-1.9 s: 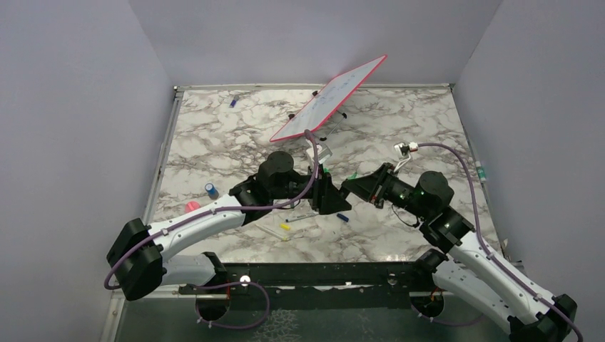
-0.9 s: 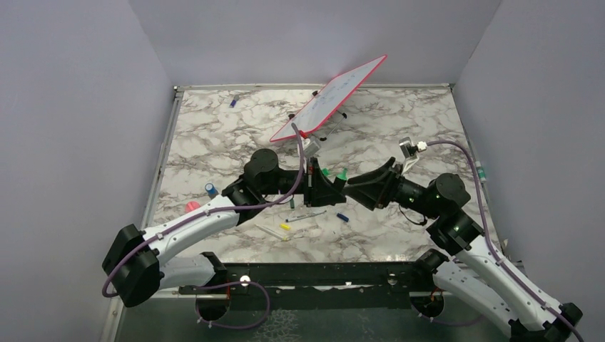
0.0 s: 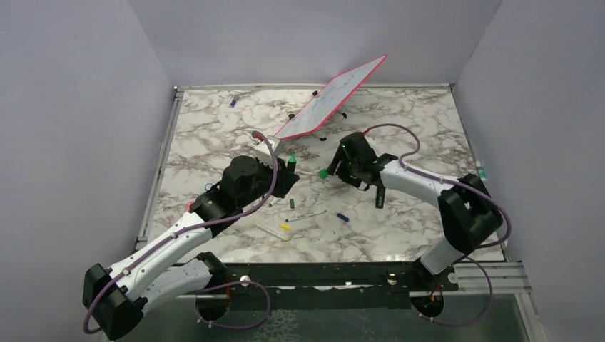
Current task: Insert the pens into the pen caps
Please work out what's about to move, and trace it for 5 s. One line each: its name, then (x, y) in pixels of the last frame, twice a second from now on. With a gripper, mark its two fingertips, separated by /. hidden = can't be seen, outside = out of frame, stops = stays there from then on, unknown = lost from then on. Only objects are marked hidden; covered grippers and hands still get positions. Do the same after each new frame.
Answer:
black highlighter with green tip: (291, 166) (288, 169) (285, 170) (285, 170) (288, 171) (315, 179) (342, 187) (348, 188) (350, 188) stops
green highlighter cap: (323, 173) (324, 174) (326, 176) (331, 178) (336, 183) (351, 178) (367, 173) (358, 175) stops
robot's left gripper: (296, 175)/(298, 176) (294, 179)/(296, 180) (293, 179)/(294, 180) (293, 179)/(294, 180) (296, 181)/(298, 182) (319, 195)/(320, 196) (347, 200)/(348, 201) (352, 200)/(353, 201) (353, 202)/(354, 203) stops
robot's right gripper: (327, 171)/(343, 179) (321, 166)/(336, 174) (324, 171)/(337, 176) (328, 174)/(336, 176) (333, 179)/(340, 181) (353, 176)/(360, 179) (368, 164)/(374, 167) (358, 165)/(363, 168) stops

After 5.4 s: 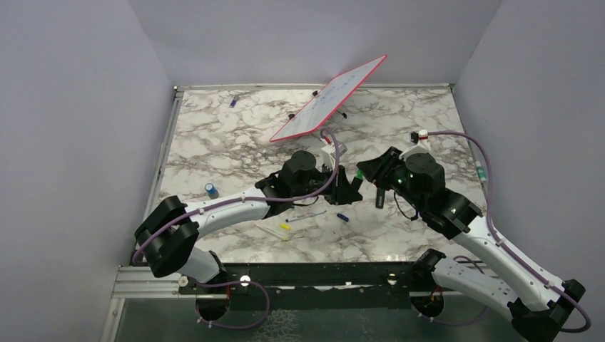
black highlighter with green tip: (355, 184) (356, 180) (355, 179) (350, 190) (345, 201) (343, 204) (342, 204) (341, 197) (339, 191) (334, 192) (330, 191)
green highlighter cap: (360, 174) (361, 168) (361, 167) (356, 180) (352, 193) hidden hidden hidden hidden hidden hidden
robot's left gripper: (361, 194)/(362, 195) (362, 193)/(363, 194) (358, 186)/(359, 187) (353, 197)/(353, 199) (349, 214)/(349, 216) (347, 217)/(347, 219) (348, 214)/(348, 216) (343, 208)/(343, 210) (340, 201)/(340, 202) stops
robot's right gripper: (360, 164)/(365, 166) (360, 165)/(365, 166) (355, 166)/(370, 168) (352, 166)/(368, 163) (348, 179)/(359, 168) (340, 191)/(344, 184) (339, 192)/(340, 189) (334, 186)/(335, 183) (334, 182)/(334, 179) (328, 185)/(332, 180) (330, 178)/(337, 172)

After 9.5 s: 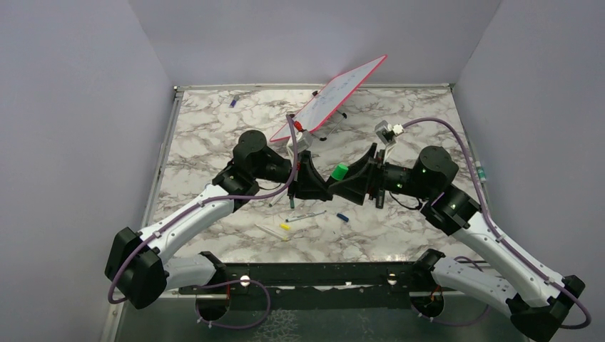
black highlighter with green tip: (333, 180) (332, 183) (332, 184) (334, 182) (336, 180) (332, 180) (335, 191) (363, 191) (367, 195) stops
green highlighter cap: (339, 172) (337, 175) (337, 177) (339, 175) (341, 173) hidden (340, 184) (367, 180) hidden hidden (365, 185)
robot's left gripper: (334, 195)/(334, 195) (333, 196)/(333, 196) (333, 196)/(333, 196) (336, 190)/(336, 190) (336, 190)/(336, 190) (333, 189)/(333, 189) (328, 203)/(328, 203) (364, 200)/(366, 200) (362, 201)/(371, 204) (341, 197)/(354, 205) (311, 206)/(322, 217)
robot's right gripper: (330, 187)/(335, 175) (326, 169)/(333, 162) (328, 166)/(329, 165) (330, 164)/(331, 162) (331, 166)/(332, 164) (331, 166)/(334, 165) (351, 160)/(363, 159) (373, 168)/(387, 171) (381, 173)/(396, 178) (381, 176)/(396, 180) (372, 179)/(387, 184)

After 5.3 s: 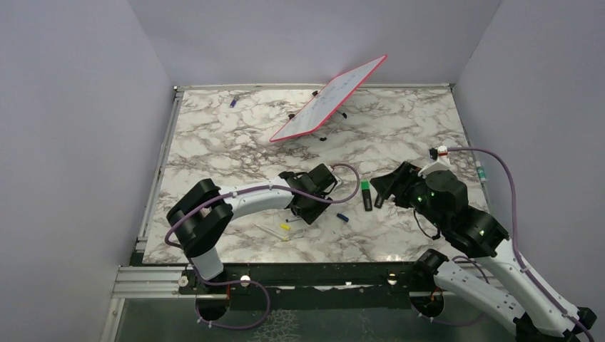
thin white pen with blue end: (306, 216) (306, 216) (306, 215) (320, 209) (333, 205) (335, 204) (332, 203) (326, 195) (318, 185) (311, 175) (305, 176)
robot's left gripper: (302, 210)/(312, 219) (300, 213)/(305, 218) (305, 218)/(305, 218) (325, 207)/(325, 207) (339, 207)/(339, 207) (341, 208)/(341, 208) (346, 203)/(348, 206) (347, 204)/(347, 205) (344, 208)/(344, 209) (323, 187)/(323, 187) (310, 184)/(311, 184)
robot's right gripper: (373, 179)/(387, 184) (372, 179)/(387, 185) (373, 180)/(387, 186) (362, 193)/(376, 199) (341, 193)/(353, 197) (341, 191)/(343, 192) (339, 188)/(340, 188) (337, 187)/(338, 187) (335, 185)/(337, 185) (339, 183)/(350, 184) (341, 208)/(357, 209)

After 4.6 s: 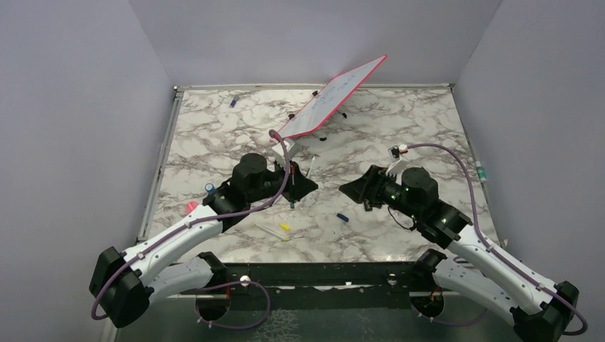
thin white pen with blue end: (307, 176) (304, 176) (302, 177) (301, 177) (301, 178) (301, 179) (301, 181) (298, 189) (296, 197) (306, 202) (314, 205)
small blue pen cap: (342, 217) (342, 217) (342, 217) (342, 219) (342, 221) (341, 221) (340, 221) (341, 218) (342, 215) (340, 190) (336, 173)
robot's left gripper: (318, 185)/(318, 185) (311, 185)/(311, 185) (312, 186)/(312, 186) (311, 186)/(312, 186) (311, 186)/(311, 187) (311, 187)/(311, 188) (311, 188)/(312, 188) (311, 189)/(312, 189) (306, 201)/(307, 201) (318, 216)/(319, 217) (326, 219)/(326, 219)
robot's right gripper: (341, 186)/(353, 187) (340, 211)/(357, 212) (337, 212)/(351, 212) (325, 217)/(338, 216) (330, 218)/(343, 218) (336, 221)/(350, 223) (334, 217)/(342, 218) (329, 213)/(333, 213) (339, 213)/(342, 213) (340, 179)/(342, 180) (338, 162)/(340, 163)

